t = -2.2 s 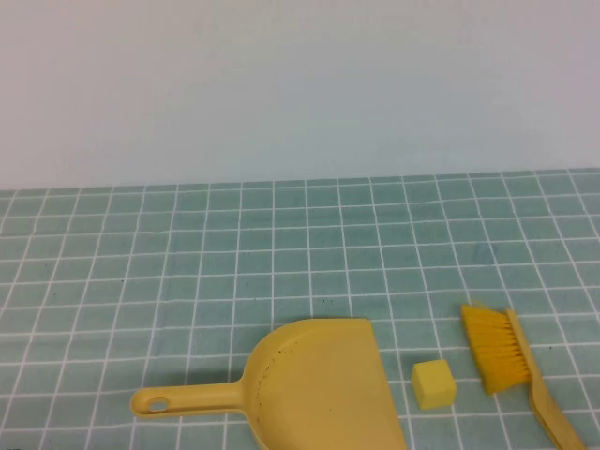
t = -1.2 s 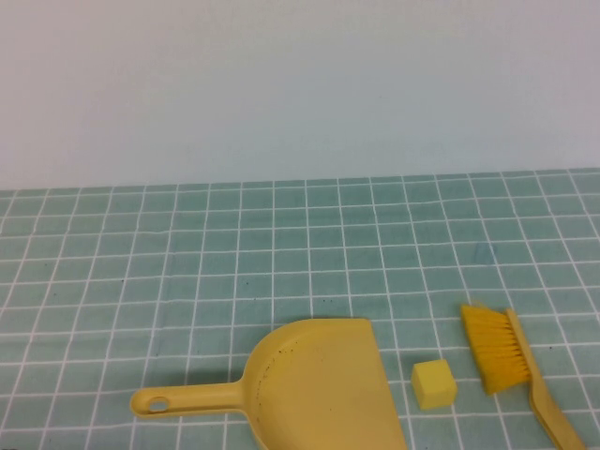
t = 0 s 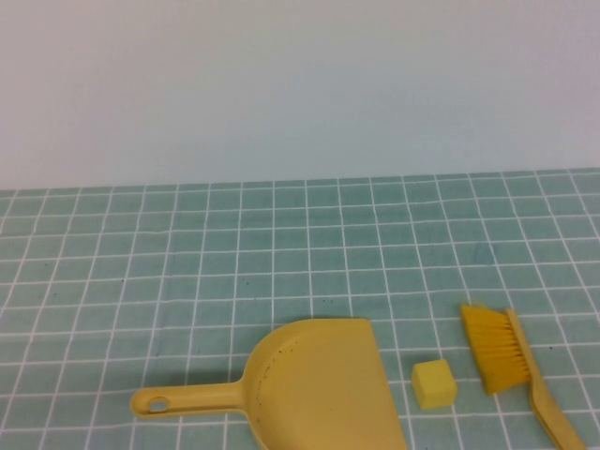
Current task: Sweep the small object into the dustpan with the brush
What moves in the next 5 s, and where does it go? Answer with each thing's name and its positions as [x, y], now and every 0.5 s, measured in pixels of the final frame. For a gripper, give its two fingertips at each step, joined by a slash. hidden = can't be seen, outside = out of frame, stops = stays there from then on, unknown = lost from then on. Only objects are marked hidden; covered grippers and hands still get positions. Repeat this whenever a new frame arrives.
yellow brush: [520, 375] [520, 375] [520, 375] [520, 375] [520, 375] [520, 375] [520, 375] [520, 375] [520, 375] [512, 369] [473, 340]
robot's left gripper: outside outside outside outside [66, 317]/[66, 317] [171, 258]/[172, 258] [217, 244]/[217, 244] [231, 261]/[231, 261] [235, 265]/[235, 265] [234, 232]/[234, 232] [287, 271]/[287, 271]
robot's right gripper: outside outside outside outside outside outside [584, 426]/outside outside/[597, 442] outside outside [565, 418]/[584, 410]

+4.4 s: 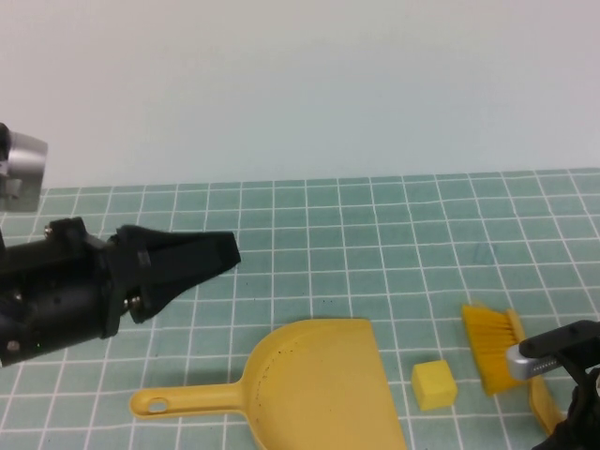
yellow brush: [520, 375] [481, 346] [441, 317] [437, 325] [439, 329] [443, 325] [448, 324] [448, 326] [424, 326] [392, 316] [375, 303]
robot's left gripper: [234, 249]/[234, 249] [280, 275]/[280, 275] [334, 295]/[334, 295] [333, 309]/[352, 260] [388, 299]/[416, 252] [462, 304]/[492, 261] [473, 294]/[482, 282] [477, 296]/[485, 286] [440, 264]/[445, 253] [430, 283]/[437, 276] [406, 264]/[413, 259]
robot's right gripper: outside [573, 424]/[593, 415] [524, 428]/[539, 416] outside/[557, 439] outside/[547, 441] outside/[547, 439] outside/[552, 434] [545, 400]/[582, 371] [571, 374]/outside [512, 321]/[522, 300] [471, 416]/[472, 390]

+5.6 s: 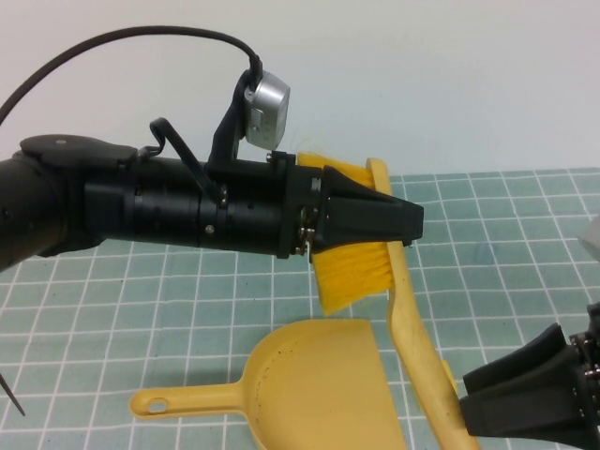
yellow brush: [382, 291] [384, 282] [386, 262] [420, 250] [496, 286] [496, 309] [496, 313] [498, 315] [501, 317] [502, 320] [503, 322]
robot's left gripper: [415, 235]/[421, 229] [417, 227]/[423, 220] [417, 216]/[432, 194] [369, 304]/[407, 294] [154, 373]/[193, 418] [187, 378]/[192, 423] [194, 384]/[196, 423] [196, 411]/[195, 439] [296, 328]/[307, 339] [268, 325]/[274, 333] [201, 330]/[218, 374]
robot's right gripper: [466, 414]/[467, 393] outside outside [477, 341]/[486, 334] [550, 427]/[563, 422] outside outside/[563, 448] outside outside outside outside

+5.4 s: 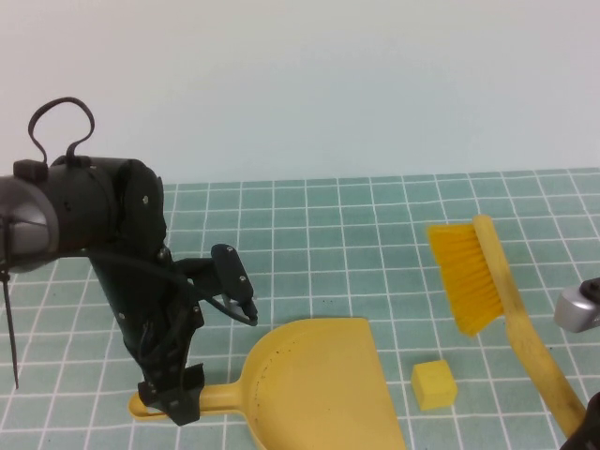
yellow brush: [504, 324] [505, 326] [533, 337] [534, 359] [479, 377] [389, 394] [397, 375] [463, 349] [450, 368] [460, 370] [471, 371]
yellow dustpan: [300, 392] [300, 392] [293, 396] [320, 380] [334, 379] [326, 393] [327, 391] [320, 394] [320, 397] [322, 395] [324, 394]
small yellow cube: [434, 383] [434, 383] [434, 383] [444, 381] [402, 394] [322, 418] [300, 410] [294, 418] [294, 421] [296, 418] [298, 414]
robot's left gripper: [178, 369]/[190, 417] [197, 393]/[200, 441] [179, 413]/[181, 433] [225, 379]/[228, 400] [216, 397]/[218, 419] [215, 401]/[217, 423] [205, 394]/[209, 415] [207, 411]/[208, 431] [208, 414]/[211, 437] [207, 407]/[213, 443] [240, 345]/[259, 377]

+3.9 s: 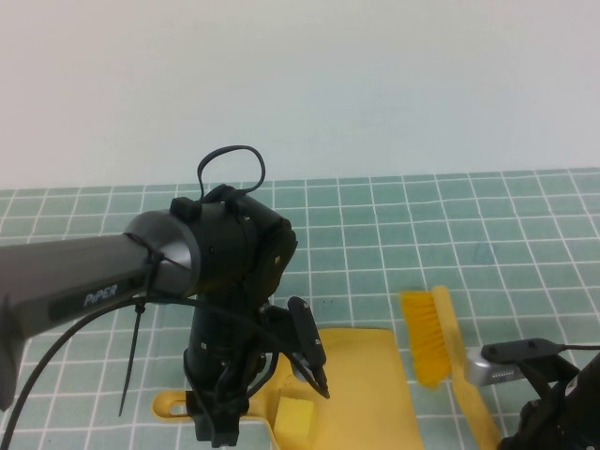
yellow brush: [448, 368] [458, 369] [469, 371] stops
robot's left gripper: [206, 413]/[209, 434] [208, 408]/[213, 444] [229, 364]/[245, 398] [258, 271]/[272, 284] [277, 254]/[278, 254] [286, 258]/[286, 258] [288, 259]/[288, 259] outside outside outside outside
robot's right gripper: outside outside outside [527, 394]/[531, 391] outside outside stops

